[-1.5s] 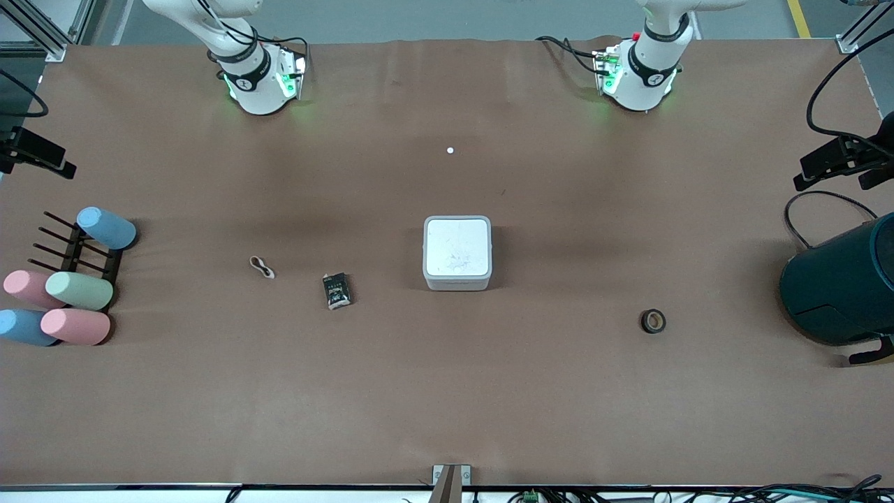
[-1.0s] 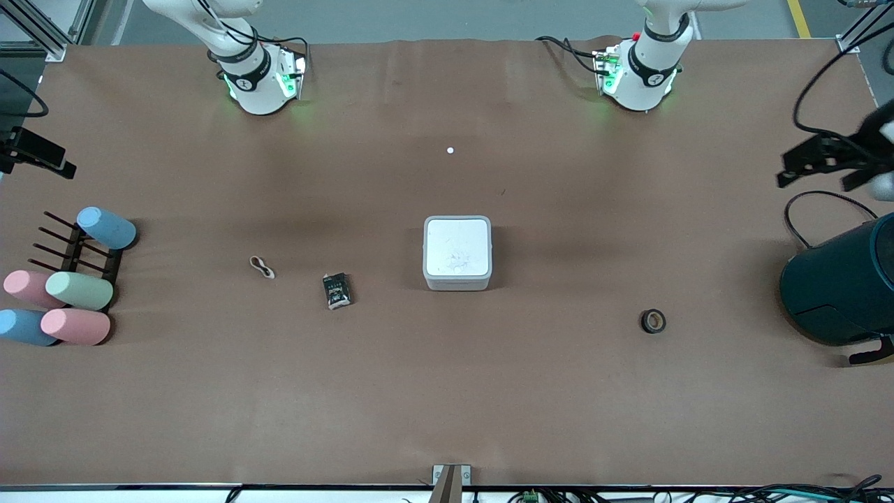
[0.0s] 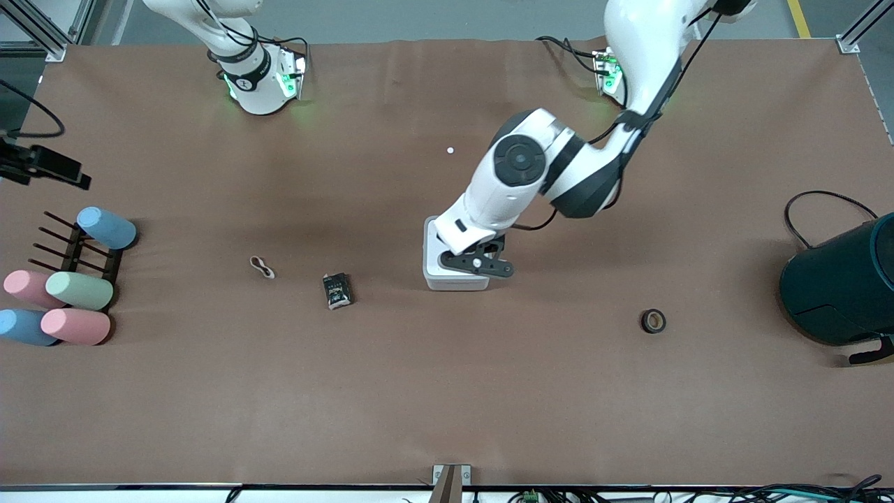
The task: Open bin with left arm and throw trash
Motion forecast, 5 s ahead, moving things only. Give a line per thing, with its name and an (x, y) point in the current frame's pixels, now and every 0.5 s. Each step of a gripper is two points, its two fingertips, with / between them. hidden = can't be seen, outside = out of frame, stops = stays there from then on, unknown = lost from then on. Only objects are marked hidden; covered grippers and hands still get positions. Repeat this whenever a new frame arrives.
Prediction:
white bin lid: (457, 247) (457, 247) (457, 247) (457, 247) (457, 237) (457, 212) stops
small black packet: (337, 291) (337, 291) (337, 291) (337, 291) (337, 291) (337, 291) (337, 291) (337, 291) (348, 284) (396, 256) (449, 229)
robot's left gripper: (460, 253)/(461, 253) (459, 264)/(460, 264) (459, 264)/(460, 264) (459, 264)/(460, 264) (458, 263)/(460, 264) (549, 279)/(551, 279) (562, 282)/(582, 284) (648, 304)/(692, 310) (673, 319)/(713, 325) (648, 326)/(686, 333) (630, 325)/(667, 331)
robot's right gripper: (33, 180)/(88, 184) (99, 216)/(147, 216) (186, 245)/(230, 245) (276, 264)/(318, 265) (309, 267)/(347, 268) (315, 282)/(351, 284) (319, 287)/(354, 289) (326, 291)/(347, 292) (332, 294)/(344, 296) (399, 252)/(412, 255) (435, 231)/(448, 233)

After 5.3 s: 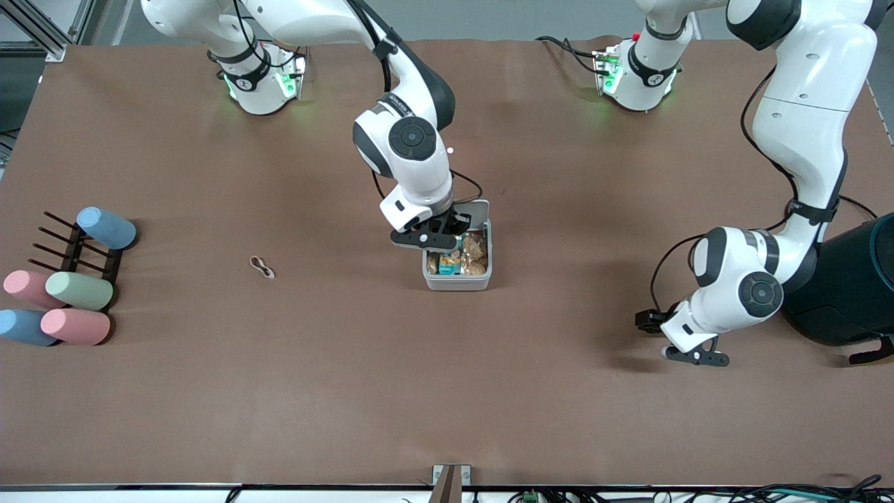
small black packet: (453, 235) (455, 243) (451, 254) stops
twisted beige rubber band: (263, 267) (263, 267) (263, 267) (263, 267) (263, 267) (263, 267) (263, 267) (264, 267) (289, 272) (360, 255) (430, 252)
robot's left gripper: (642, 326)/(678, 331) (641, 324)/(677, 329) (641, 324)/(670, 328) (647, 326)/(665, 328) (639, 326)/(657, 329) (618, 319)/(637, 323) (591, 307)/(609, 310) (578, 307)/(597, 310) (561, 298)/(581, 299) (575, 291)/(595, 291) (578, 289)/(598, 290)
robot's right gripper: (437, 236)/(449, 238) (434, 239)/(461, 242) (418, 240)/(458, 247) (324, 257)/(361, 272) (251, 272)/(287, 275) (228, 276)/(264, 268) (243, 269)/(277, 260) (264, 267)/(271, 264) (291, 265)/(294, 265) (365, 247)/(367, 248) (439, 245)/(441, 246)

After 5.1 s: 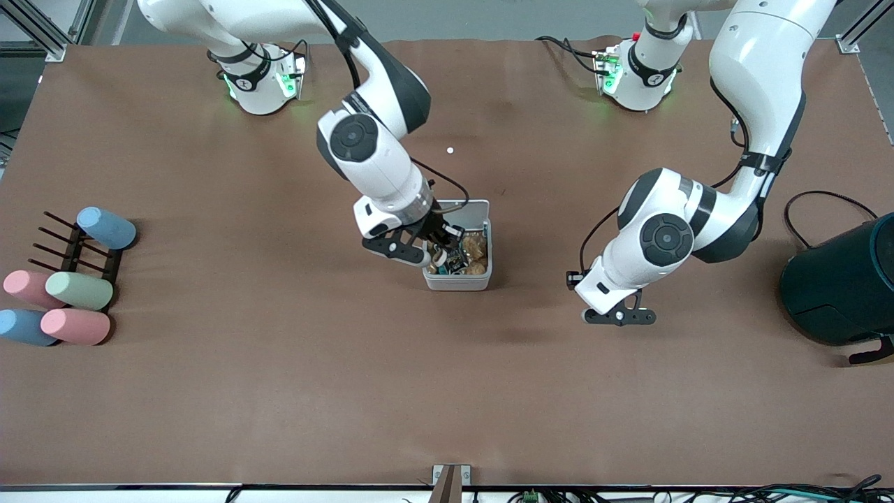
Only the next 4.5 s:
robot's left gripper: (578, 289)/(598, 289) (577, 288)/(597, 289) (577, 288)/(597, 288) (574, 287)/(594, 288) (535, 275)/(555, 275) (474, 245)/(494, 245) (465, 244)/(484, 243) (466, 253)/(495, 252) (507, 274)/(550, 269) (626, 249)/(677, 240)
robot's right gripper: (446, 247)/(449, 248) (450, 248)/(452, 249) (447, 244)/(462, 248) (437, 238)/(466, 246) (344, 222)/(376, 235) (152, 173)/(194, 178) (93, 130)/(145, 131) (66, 140)/(122, 143) stops

